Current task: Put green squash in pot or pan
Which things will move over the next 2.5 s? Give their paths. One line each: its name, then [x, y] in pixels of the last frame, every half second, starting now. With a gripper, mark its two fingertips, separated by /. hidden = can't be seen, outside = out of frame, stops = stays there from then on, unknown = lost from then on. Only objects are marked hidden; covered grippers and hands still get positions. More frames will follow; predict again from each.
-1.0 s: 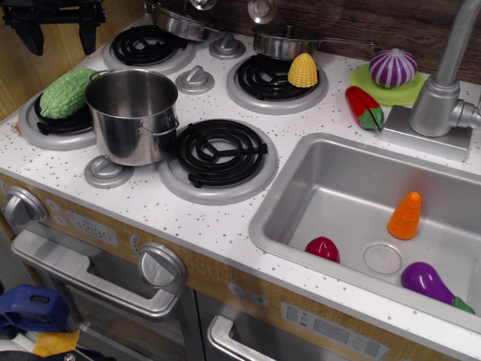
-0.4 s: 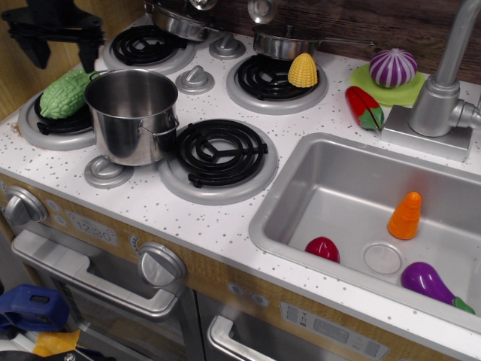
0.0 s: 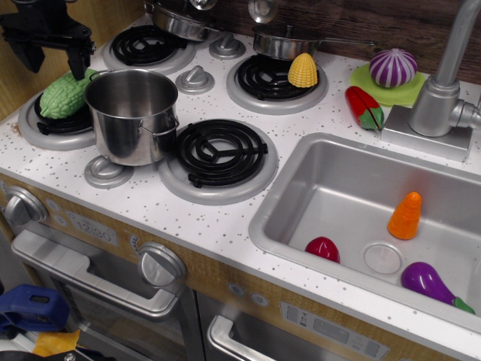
green bumpy squash: [68, 93] [68, 93] [65, 93] [61, 84] [51, 46] [83, 26]
black robot gripper: [35, 72]/[80, 80] [43, 83]/[86, 90] [43, 91]/[86, 96] [40, 90]/[83, 94] [29, 54]/[76, 61] [58, 36]/[108, 42]

